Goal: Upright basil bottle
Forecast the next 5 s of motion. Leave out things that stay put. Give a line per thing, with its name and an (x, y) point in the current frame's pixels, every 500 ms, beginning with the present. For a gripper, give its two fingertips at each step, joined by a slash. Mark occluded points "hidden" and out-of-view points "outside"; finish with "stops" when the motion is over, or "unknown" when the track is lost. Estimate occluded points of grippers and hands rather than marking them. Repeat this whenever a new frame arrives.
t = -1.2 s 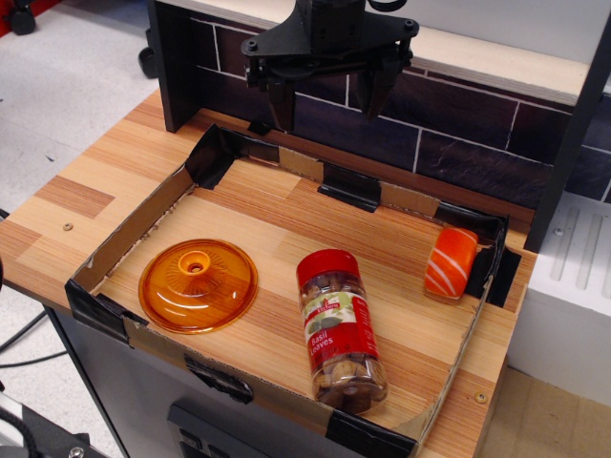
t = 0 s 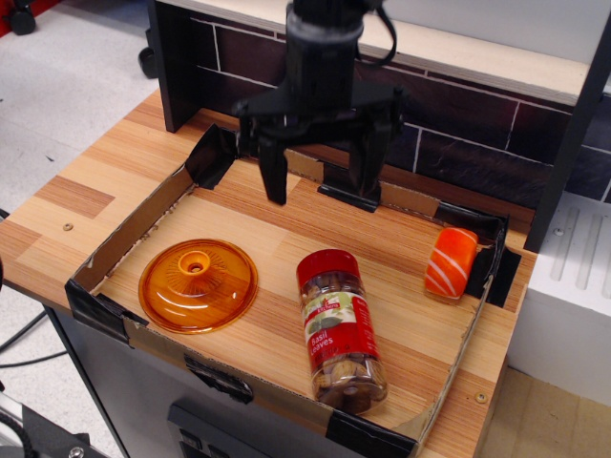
basil bottle with red cap: (340, 330) (340, 330) (340, 330) (341, 330) (341, 330) (340, 330) (341, 330) (346, 291) (346, 245) (334, 209) (324, 199)
black robot gripper: (278, 203)/(363, 194) (294, 246)/(377, 236) (298, 258)/(379, 248) (294, 274)/(373, 267) (290, 286)/(369, 280) (287, 293)/(366, 287) (286, 296)/(365, 289) (295, 247)/(374, 241) (298, 198)/(379, 191) (289, 166)/(369, 159) (280, 159)/(359, 152)

